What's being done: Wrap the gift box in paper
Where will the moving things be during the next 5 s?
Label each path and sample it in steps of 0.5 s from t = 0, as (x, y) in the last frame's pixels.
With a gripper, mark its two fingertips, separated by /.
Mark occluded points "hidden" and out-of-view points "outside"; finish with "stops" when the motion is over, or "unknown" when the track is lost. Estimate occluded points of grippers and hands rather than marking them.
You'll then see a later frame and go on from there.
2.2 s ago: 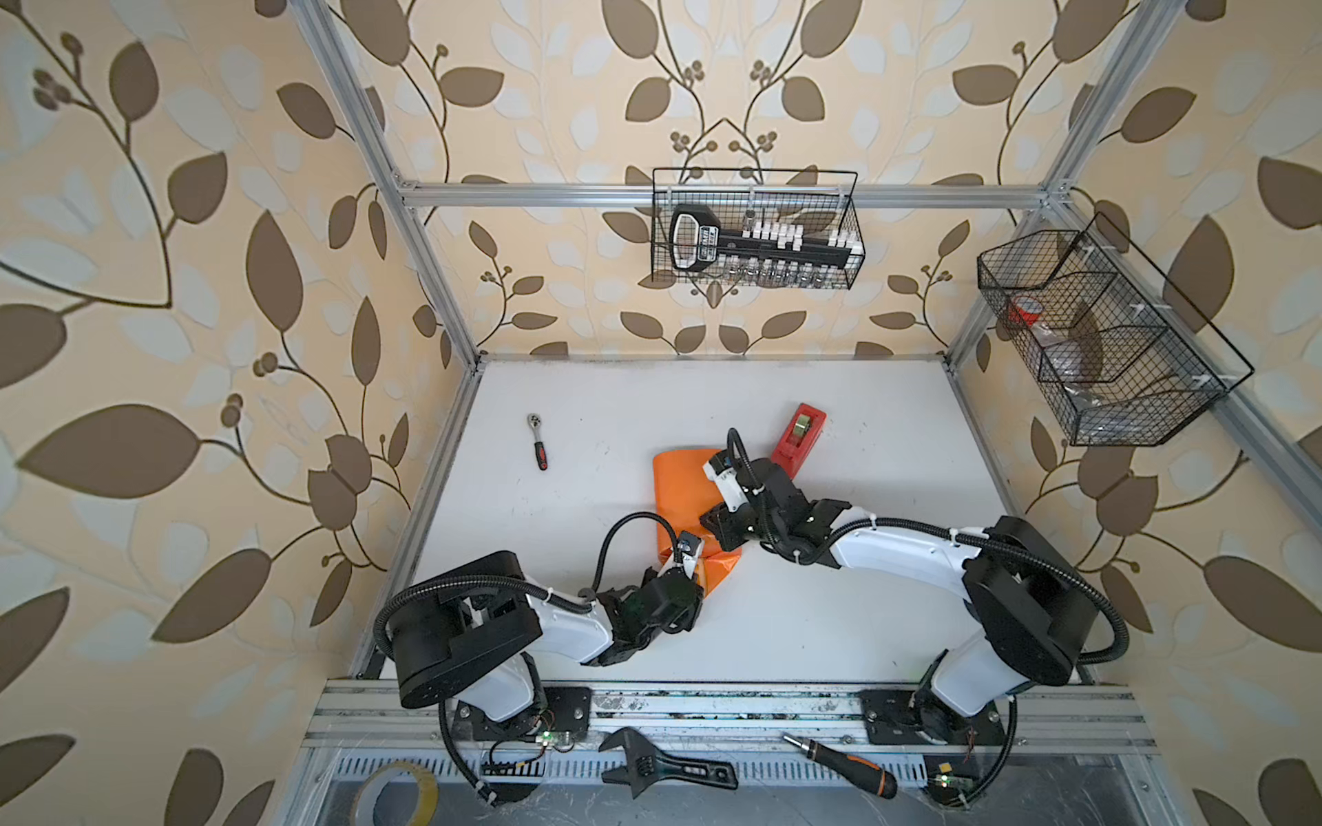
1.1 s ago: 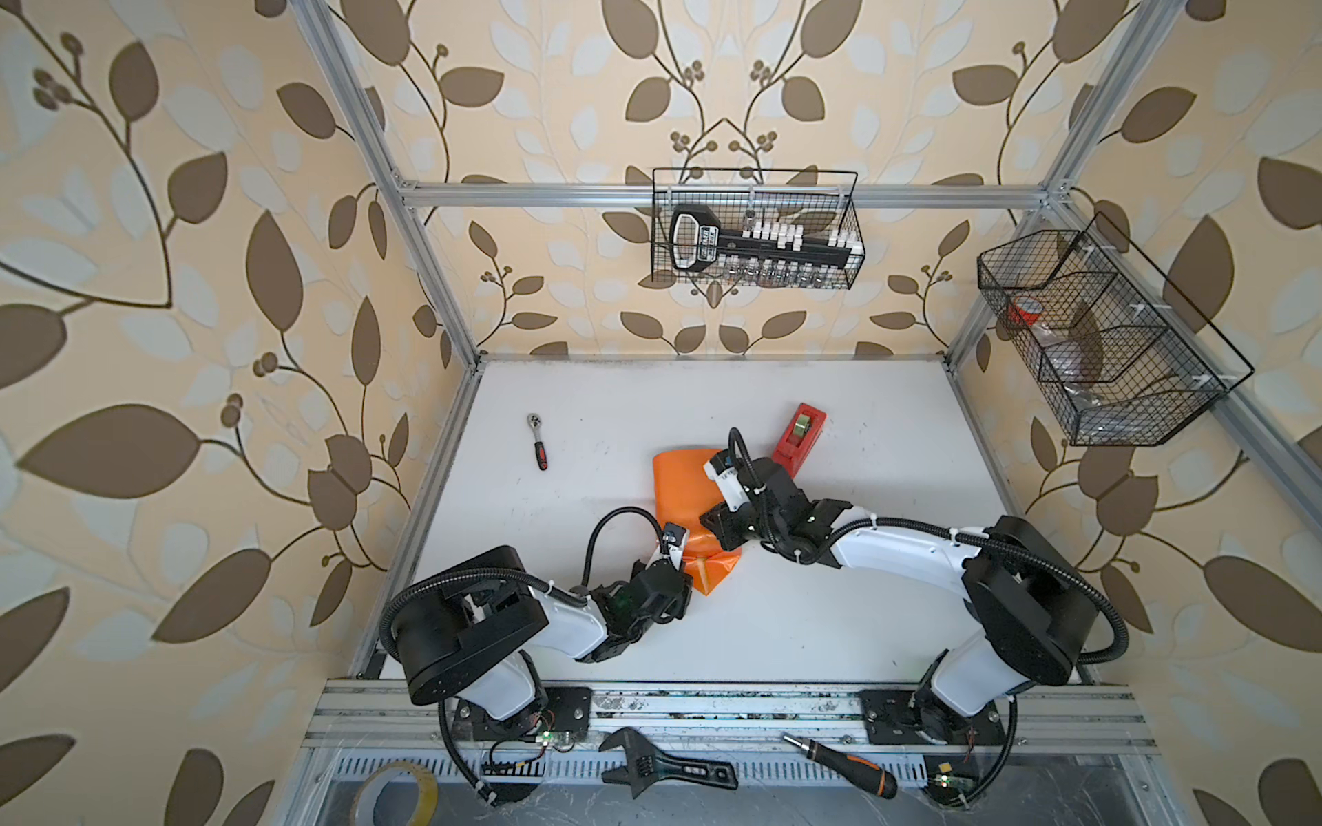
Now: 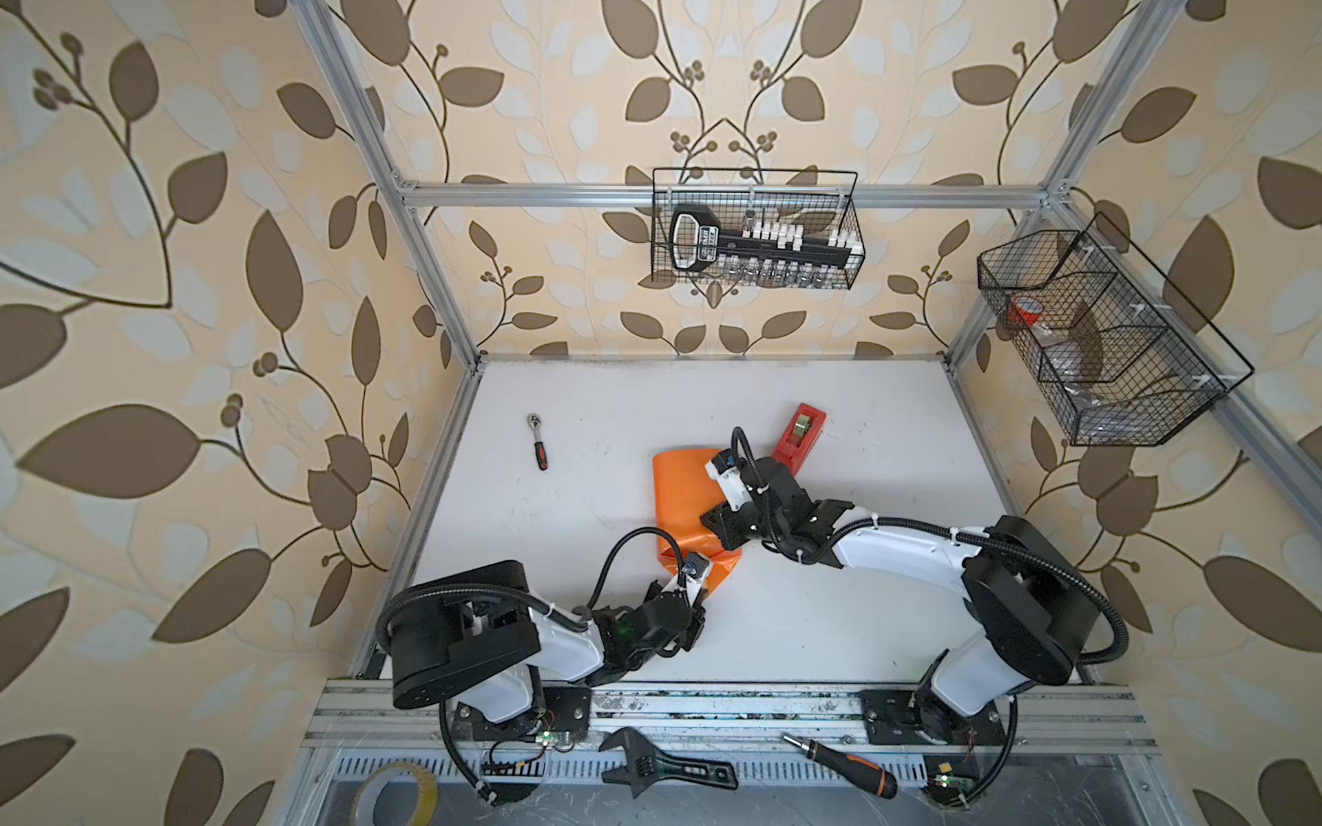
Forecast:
left gripper: (690, 586)/(708, 605) (653, 551)/(678, 560) (651, 555)/(669, 564) (650, 559)/(660, 569) (653, 562)/(660, 571) (663, 563)/(673, 573) (669, 572)/(690, 586) (678, 577)/(700, 589) (722, 561)/(738, 578) (738, 559)/(754, 578) (740, 560)/(756, 578)
right gripper: (700, 520)/(708, 512) (696, 502)/(704, 494) (694, 531)/(704, 523) (691, 561)/(703, 552) (689, 579)/(702, 571) (690, 579)/(702, 571) (703, 578)/(713, 569) (731, 577)/(739, 567) (781, 540)/(788, 533) stops

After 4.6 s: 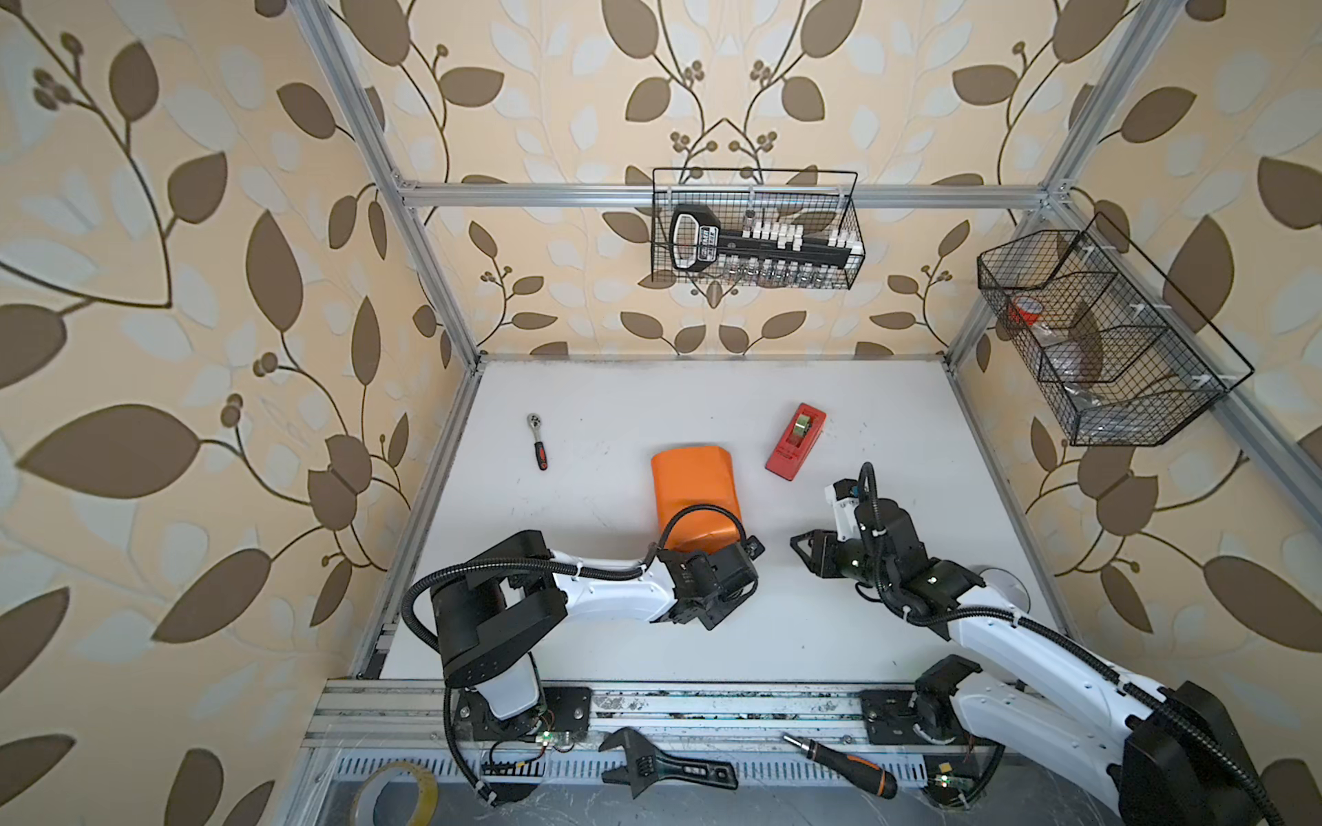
left gripper: (740, 560)/(756, 578) (739, 559)/(755, 578) (732, 556)/(748, 576) (716, 552)/(733, 574) (713, 553)/(731, 576) (705, 560)/(722, 582) (697, 566)/(714, 589) stops
right gripper: (789, 543)/(797, 537) (788, 546)/(796, 539) (775, 563)/(781, 557) (739, 593)/(745, 586) (727, 584)/(733, 576) (725, 582)/(732, 575) (722, 580)/(730, 573) (721, 578)/(729, 572) (724, 578)/(732, 572) (727, 575)/(735, 568) (726, 560)/(730, 548)

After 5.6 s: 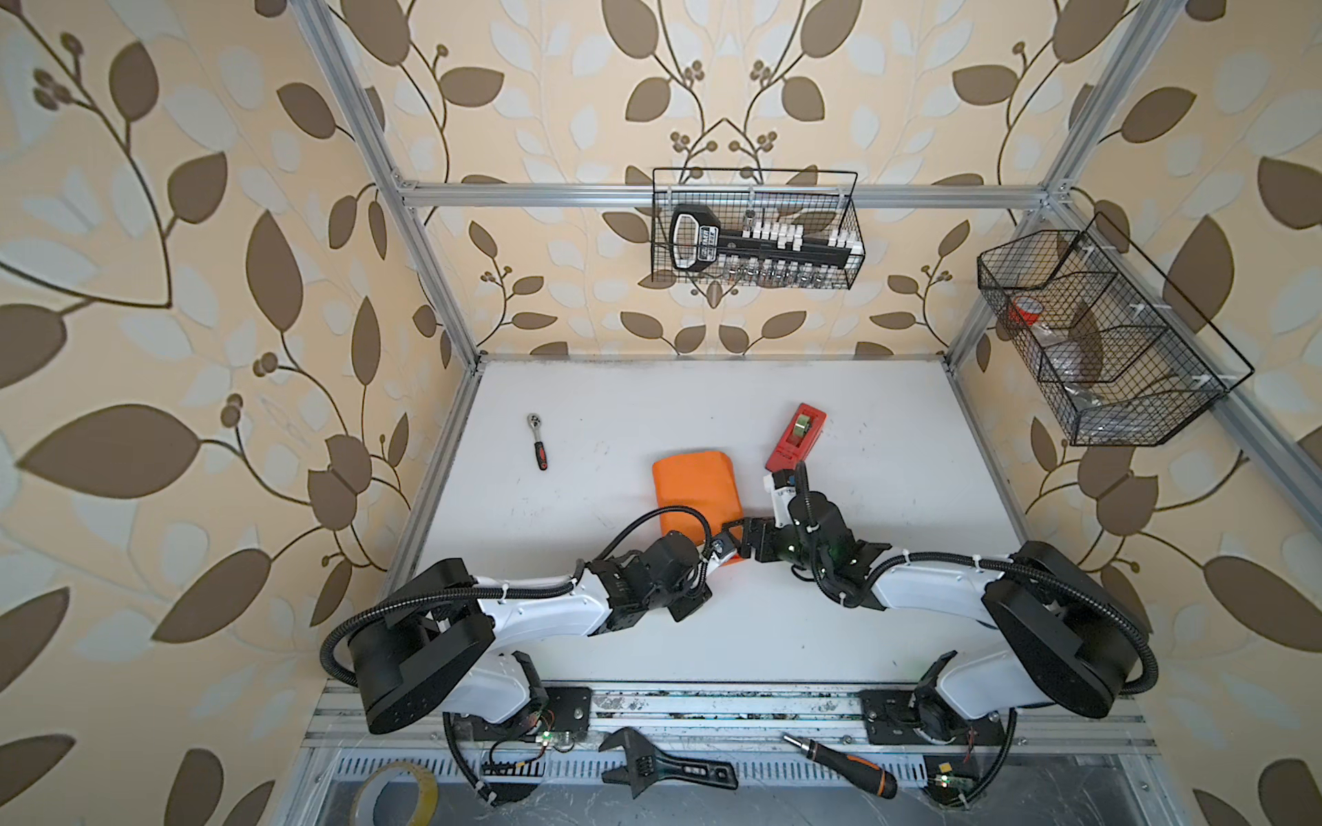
right gripper: (725, 541)/(725, 525) (725, 541)/(725, 525) (726, 541)/(726, 525) (730, 542)/(730, 525) (737, 551)/(742, 536) (737, 568)/(754, 560) stops

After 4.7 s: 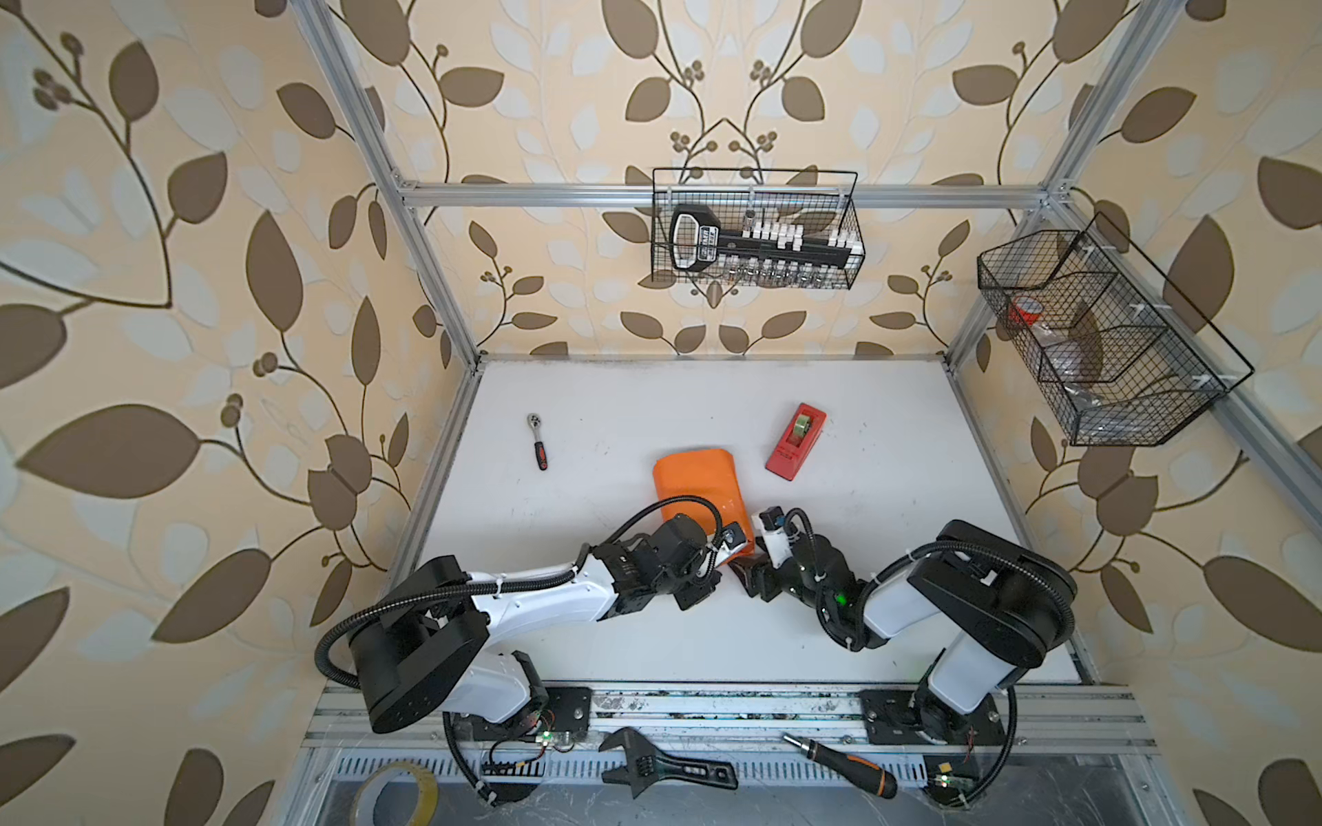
right gripper: (731, 566)/(750, 555) (730, 564)/(750, 554) (730, 562)/(750, 552) (732, 561)/(750, 550) (733, 560)/(750, 549) (733, 560)/(750, 549) (733, 560)/(750, 549) (733, 558)/(750, 547) (735, 549)/(760, 531) (737, 548)/(763, 530) (749, 532)/(778, 516)

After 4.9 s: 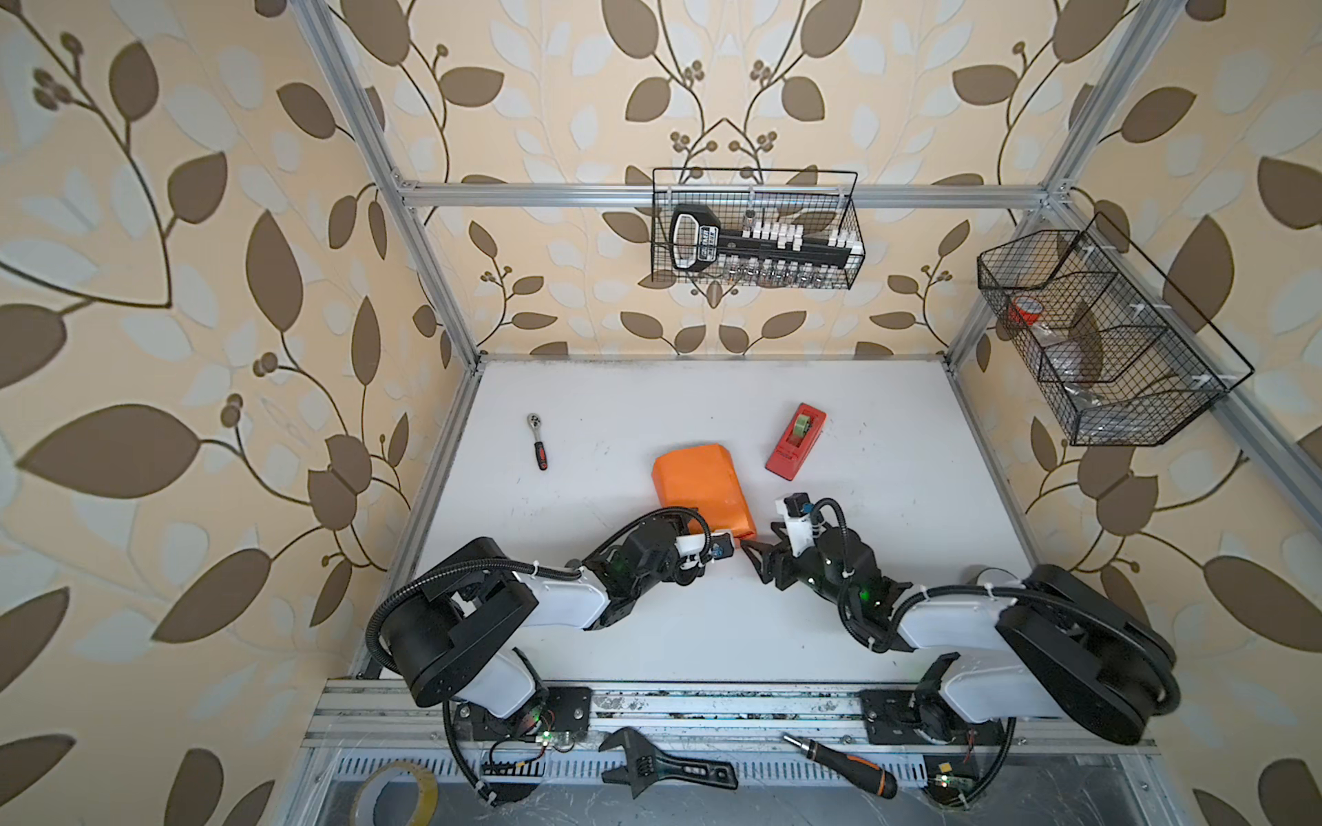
right gripper: (742, 545)/(773, 527) (778, 482)/(801, 472) (791, 448)/(809, 438) (790, 446)/(809, 431) (790, 447)/(809, 431) (787, 444)/(805, 430) (788, 443)/(801, 433) (789, 442)/(797, 436) (785, 427)/(791, 423) (768, 456)/(775, 452) (770, 471)/(777, 467)

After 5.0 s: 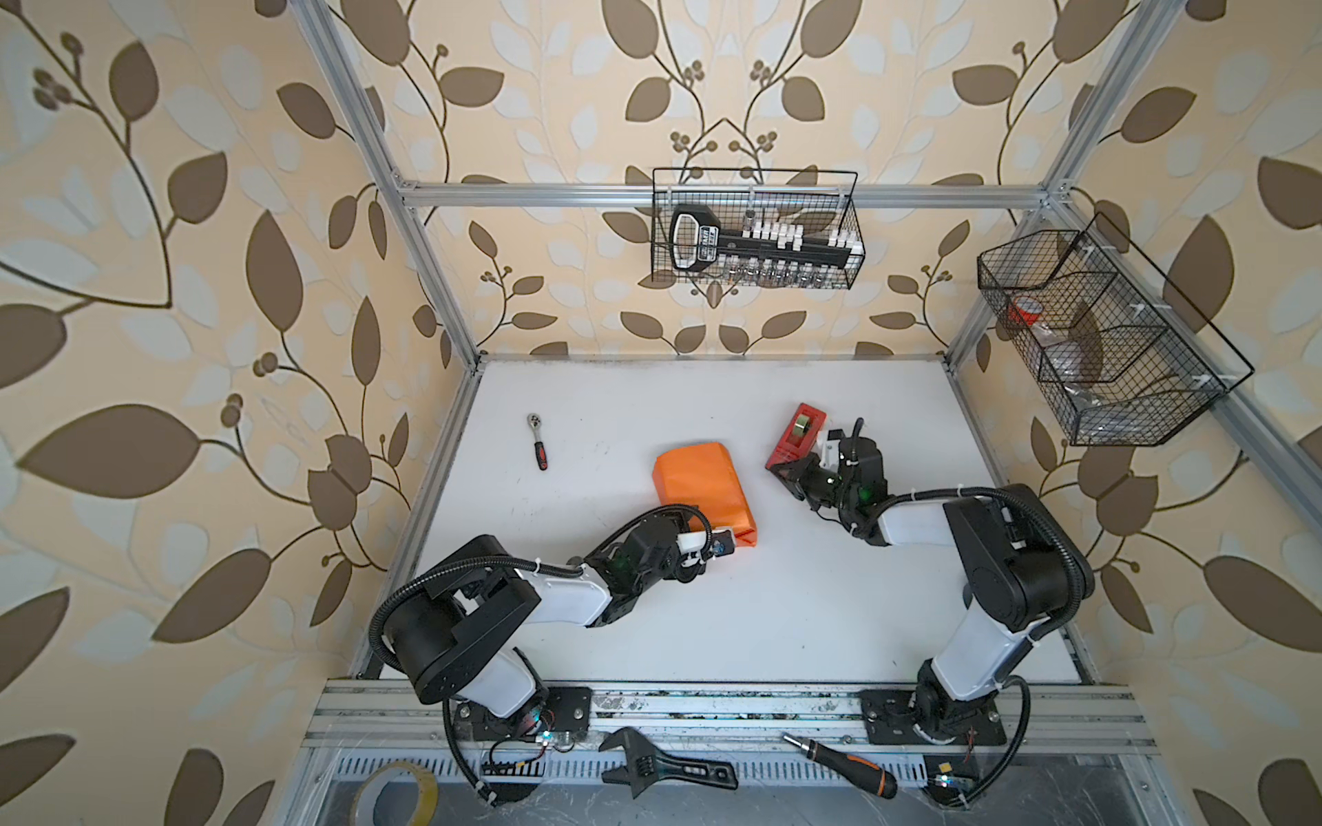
right gripper: (770, 471)/(777, 467) (777, 473)/(783, 469) (787, 496)/(793, 491) (761, 522)/(767, 517) (734, 548)/(741, 542) (724, 548)/(730, 542) (723, 547)/(729, 541) (723, 547)/(729, 540) (724, 547)/(732, 535) stops

